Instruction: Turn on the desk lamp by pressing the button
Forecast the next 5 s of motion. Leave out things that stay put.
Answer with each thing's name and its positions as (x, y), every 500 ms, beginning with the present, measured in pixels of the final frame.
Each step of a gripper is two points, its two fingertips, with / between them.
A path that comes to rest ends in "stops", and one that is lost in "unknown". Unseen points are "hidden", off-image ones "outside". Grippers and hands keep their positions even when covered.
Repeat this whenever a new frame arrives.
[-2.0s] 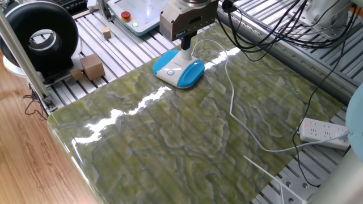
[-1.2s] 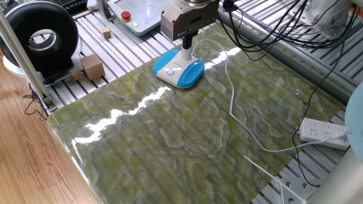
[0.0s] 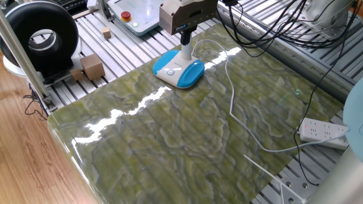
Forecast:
gripper: (183, 42)/(185, 41) (183, 41)/(185, 40) (187, 41)/(189, 40) (185, 42)/(187, 41) (186, 43)/(187, 42) (181, 41)/(182, 40) (177, 50)/(178, 48) (180, 55)/(182, 54) (185, 56)/(187, 55) (185, 57)/(186, 56) (183, 60)/(185, 59)

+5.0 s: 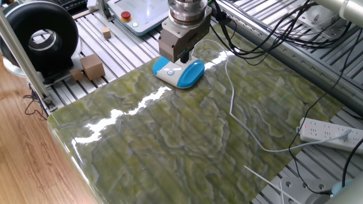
gripper: (184, 60)/(185, 58) (181, 61)/(182, 60) (181, 61)/(183, 60) (181, 61)/(183, 60) (173, 51)/(175, 50) (161, 43)/(163, 41) (160, 42)/(162, 41) (163, 48)/(165, 46) (166, 56)/(167, 55) (166, 60)/(167, 58) (166, 61)/(168, 60)

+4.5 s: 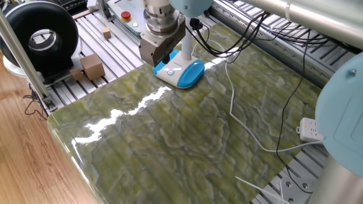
gripper: (166, 60)/(167, 59) (167, 61)/(168, 60) (173, 62)/(174, 61) (172, 63)/(174, 62) (171, 63)/(173, 62) (163, 61)/(165, 60) (163, 61)/(164, 60) (165, 64)/(166, 63) (168, 67)/(169, 66) (167, 70)/(168, 68) (165, 72)/(167, 71)

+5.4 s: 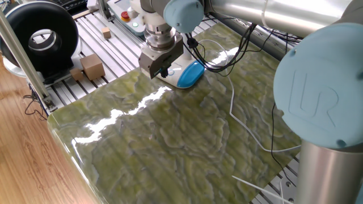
gripper: (164, 75)/(166, 74) (158, 74)/(165, 70) (160, 74)/(170, 68) (158, 80)/(173, 69) (152, 85)/(176, 66) (148, 83)/(171, 64) (144, 83)/(167, 64) (146, 84)/(168, 66) (147, 84)/(170, 66) (146, 85)/(169, 66) (148, 86)/(166, 71)

